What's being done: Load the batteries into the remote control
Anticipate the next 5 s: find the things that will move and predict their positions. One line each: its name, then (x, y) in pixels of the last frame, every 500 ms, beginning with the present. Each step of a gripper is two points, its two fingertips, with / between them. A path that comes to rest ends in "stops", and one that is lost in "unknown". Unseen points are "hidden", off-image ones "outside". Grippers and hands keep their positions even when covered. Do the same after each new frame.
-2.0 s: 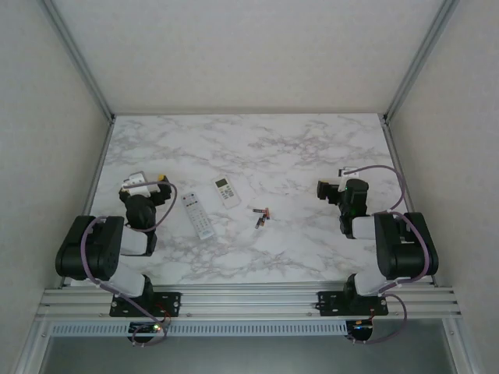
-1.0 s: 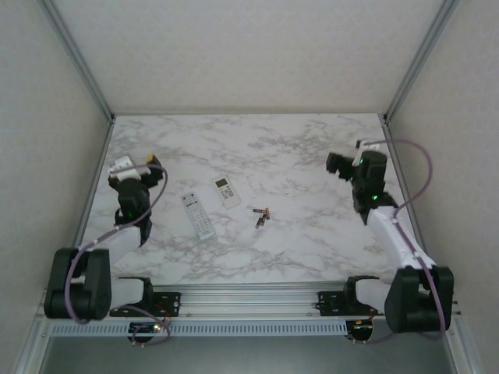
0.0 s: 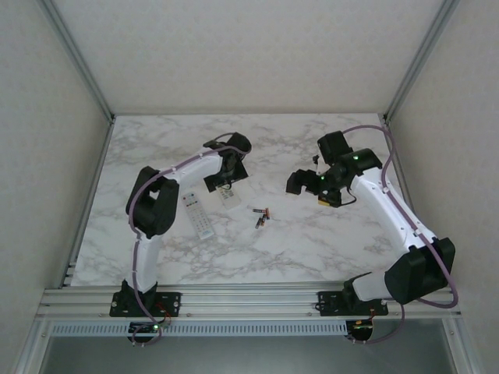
small white remote with display: (226, 192) (226, 190) (227, 177) (243, 127) (257, 80) (279, 74) (270, 90) (263, 93) (262, 93) (262, 96) (262, 100)
white battery cover: hidden hidden hidden hidden (270, 83) (291, 87) (285, 101) (276, 104) (274, 105) (274, 110) (274, 113)
robot's left gripper: (215, 186)/(237, 177) (220, 191)/(233, 187) (223, 186)/(227, 185) (252, 97)/(254, 94) (265, 58)/(265, 54) (254, 73)/(260, 52) (239, 89)/(247, 69) (255, 87)/(256, 79) (251, 80)/(252, 76) (255, 84)/(256, 81) (253, 86)/(254, 82)
robot's right gripper: (291, 192)/(318, 201) (294, 192)/(321, 202) (294, 181)/(321, 193) (274, 122)/(286, 146) (271, 72)/(270, 81) (284, 76)/(285, 79) (285, 94)/(286, 96) (273, 94)/(273, 97) (275, 98)/(278, 111) (269, 100)/(271, 113) (270, 106)/(273, 116)

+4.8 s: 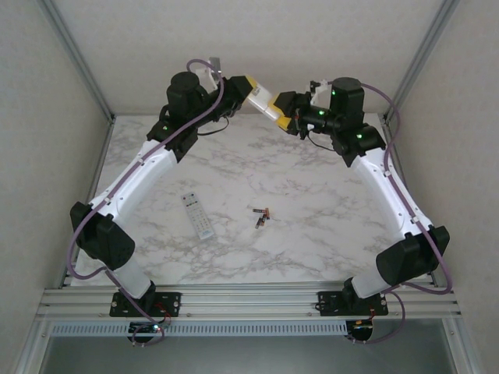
small white remote with display: (262, 99) (262, 102) (261, 103) (250, 102) (238, 101) (235, 104) (243, 110) (245, 113) (243, 115) (242, 125) (241, 155)
white battery cover: (274, 112) (274, 115) (275, 118) (277, 134) (279, 149) (284, 168) (289, 185) stops
robot's left gripper: (253, 86)/(255, 83) (252, 89)/(254, 85) (254, 90)/(256, 88) (254, 97)/(257, 95) (234, 87)/(237, 84) (217, 99)/(219, 97) (238, 99)/(240, 97) (240, 102)/(243, 100) (238, 104)/(241, 102) (224, 106)/(239, 96) (160, 128)/(183, 112)
robot's right gripper: (270, 105)/(272, 115) (271, 110)/(274, 119) (271, 112)/(275, 123) (270, 122)/(274, 130) (272, 140)/(276, 147) (274, 150)/(282, 158) (250, 151)/(269, 128) (247, 145)/(262, 118) (245, 136)/(257, 114) (244, 134)/(251, 120) (252, 178)/(251, 165)

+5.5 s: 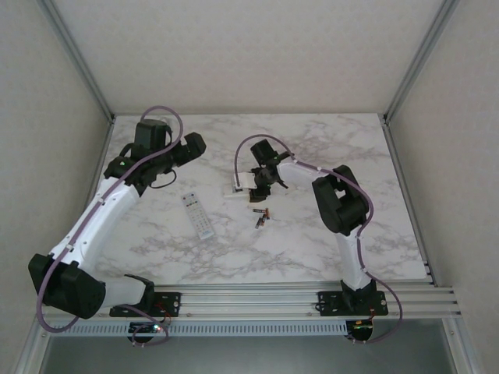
black and copper battery: (260, 210) (260, 210) (260, 210) (260, 210) (260, 210) (260, 210) hidden hidden hidden hidden (253, 185)
robot's left gripper: (175, 156)/(199, 143) (180, 164)/(204, 152) (197, 170)/(219, 163) (210, 182)/(233, 193) (211, 185)/(233, 197) (210, 184)/(232, 196) (194, 154)/(218, 151) (198, 160)/(221, 155) (199, 161)/(221, 156) stops
robot's right gripper: (250, 197)/(248, 186) (247, 197)/(245, 179) (256, 157)/(272, 156) (274, 184)/(291, 189) (271, 177)/(290, 183) (268, 177)/(286, 183) (259, 200)/(272, 195) (257, 213)/(263, 206) (261, 210)/(263, 208) (256, 196)/(257, 194) (253, 181)/(255, 180)

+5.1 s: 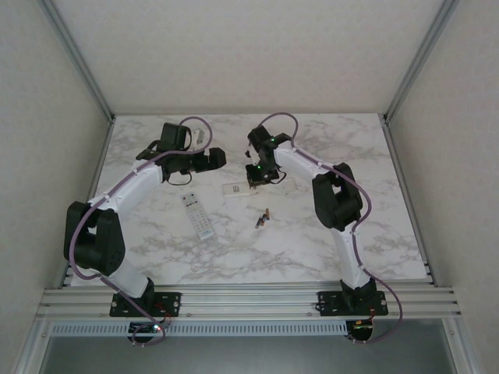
robot's left gripper: (201, 165)/(223, 160) (201, 165)/(223, 160) (202, 173)/(224, 168) (212, 183)/(225, 180) (218, 192)/(230, 189) (222, 193)/(230, 192) stops

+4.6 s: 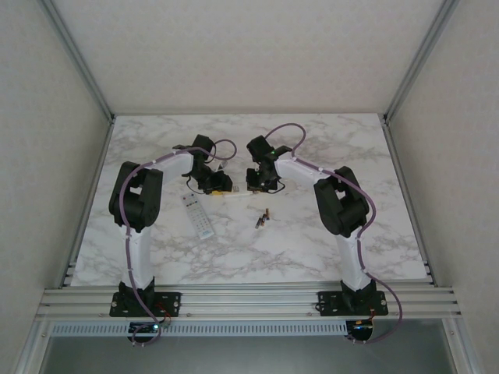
robot's left gripper: (223, 193)/(230, 192) (223, 193)/(230, 192) (223, 193)/(231, 192) (218, 189)/(234, 186) (212, 178)/(231, 176) (211, 176)/(231, 174) (211, 178)/(230, 176) (211, 178)/(231, 176) (211, 177)/(231, 176) (211, 177)/(231, 175) (216, 185)/(233, 183)
robot's right gripper: (252, 189)/(255, 190) (253, 190)/(256, 190) (253, 188)/(257, 189) (270, 192)/(277, 193) (267, 207)/(272, 208) (265, 212)/(269, 213) (266, 212)/(270, 212) (268, 210)/(269, 210) (263, 185)/(264, 185) (256, 173)/(257, 173) (256, 180)/(256, 180)

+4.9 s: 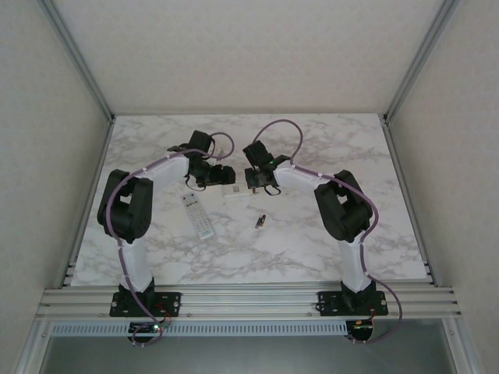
robot's left gripper: (215, 183)/(232, 181) (219, 190)/(234, 188) (220, 192)/(234, 189) (221, 191)/(234, 189) (222, 191)/(233, 189) (223, 191)/(233, 189) (222, 191)/(232, 189) (213, 179)/(233, 176) (213, 167)/(233, 165) (214, 167)/(234, 164) (223, 146)/(241, 141)
robot's right gripper: (256, 179)/(256, 178) (256, 184)/(257, 184) (255, 187)/(259, 186) (259, 177)/(263, 177) (256, 181)/(259, 181) (256, 183)/(258, 183) (256, 190)/(258, 190) (272, 172)/(283, 174) (293, 178)/(300, 180) (294, 185)/(296, 185) (283, 160)/(283, 160)

